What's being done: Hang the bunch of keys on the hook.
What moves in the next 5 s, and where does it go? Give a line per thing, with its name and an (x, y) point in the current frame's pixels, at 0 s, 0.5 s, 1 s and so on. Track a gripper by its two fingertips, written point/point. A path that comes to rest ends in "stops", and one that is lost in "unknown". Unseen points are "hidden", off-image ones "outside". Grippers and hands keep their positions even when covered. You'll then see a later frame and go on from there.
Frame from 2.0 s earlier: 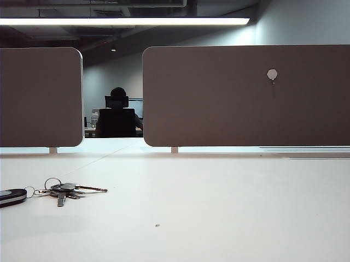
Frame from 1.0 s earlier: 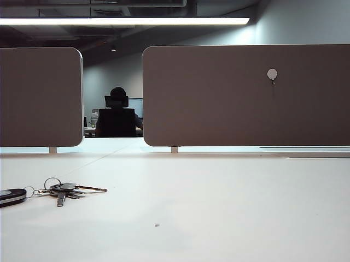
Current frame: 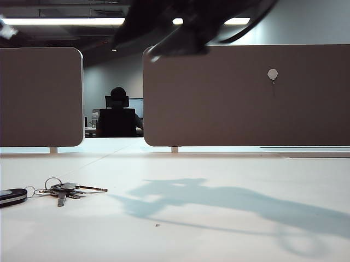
bunch of keys with black fob: (46, 194) (46, 194) (46, 194) (46, 194) (47, 194) (48, 193) (49, 184) (61, 146) (181, 107) (225, 176) (224, 176)
robot's left gripper: outside/(3, 32) outside outside outside outside outside outside outside outside (22, 14)/outside (17, 33)/(51, 11)
robot's right gripper: (113, 40)/(151, 53) (50, 116)/(93, 115) (24, 166)/(68, 153) (36, 182)/(68, 169) (48, 190)/(67, 181) (50, 183)/(61, 178) (55, 181)/(57, 180) (69, 97)/(71, 96) outside (235, 110)/(236, 110) (235, 179)/(243, 173)

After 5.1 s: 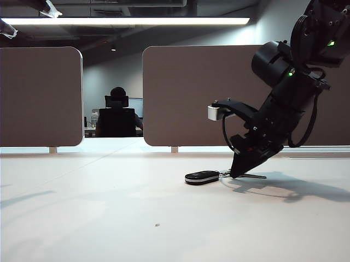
bunch of keys with black fob: (224, 176) (222, 175) (223, 175) (237, 114) (265, 30) (280, 70) (271, 65) (276, 66) (279, 64) (278, 69) (275, 86)
robot's left gripper: (16, 33)/(50, 11) (14, 36)/(49, 15) (14, 36)/(49, 15) (15, 34)/(49, 13) (42, 11)/outside (91, 39)/(122, 18) (91, 39)/(123, 19) (93, 38)/(124, 18) (93, 38)/(124, 18) (93, 38)/(124, 18) (93, 33)/(124, 13)
robot's right gripper: (233, 179)/(242, 173) (218, 162)/(231, 161) (229, 171)/(231, 171) (228, 78)/(229, 78) outside (273, 57)/(274, 58) (277, 57)/(278, 57) (276, 47)/(277, 47) (276, 47)/(277, 47) (276, 48)/(277, 48) (274, 63)/(275, 63)

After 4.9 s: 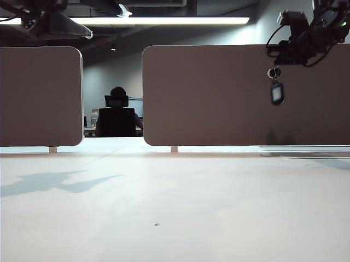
bunch of keys with black fob: (276, 86) (272, 89) (280, 102) (267, 100) (286, 111) (279, 101) (281, 100) (283, 104) (276, 104) (276, 103) (270, 106)
robot's left gripper: (93, 34)/(124, 13) (93, 33)/(124, 13) (93, 41)/(124, 21) (93, 41)/(124, 21) (90, 45)/(122, 25) stops
robot's right gripper: (275, 63)/(276, 63) (274, 68)/(275, 68) (280, 81)/(281, 81) (269, 78)/(270, 78) (285, 88)/(286, 88) (274, 76)/(275, 76) (275, 82)/(276, 82) (275, 81)/(275, 81) (271, 83)/(272, 83) (270, 81)/(271, 81) (270, 88)/(271, 88)

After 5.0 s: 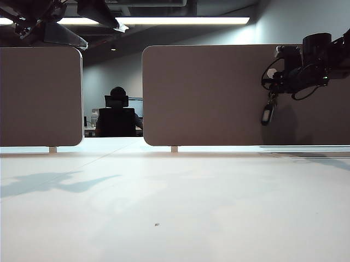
robot's left gripper: (89, 45)/(121, 27) (89, 45)/(121, 27) (101, 43)/(129, 15) outside outside outside outside outside outside outside outside
robot's right gripper: (270, 88)/(271, 88) (259, 89)/(274, 89) (264, 82)/(281, 81) (277, 53)/(277, 53) outside outside outside outside outside outside outside

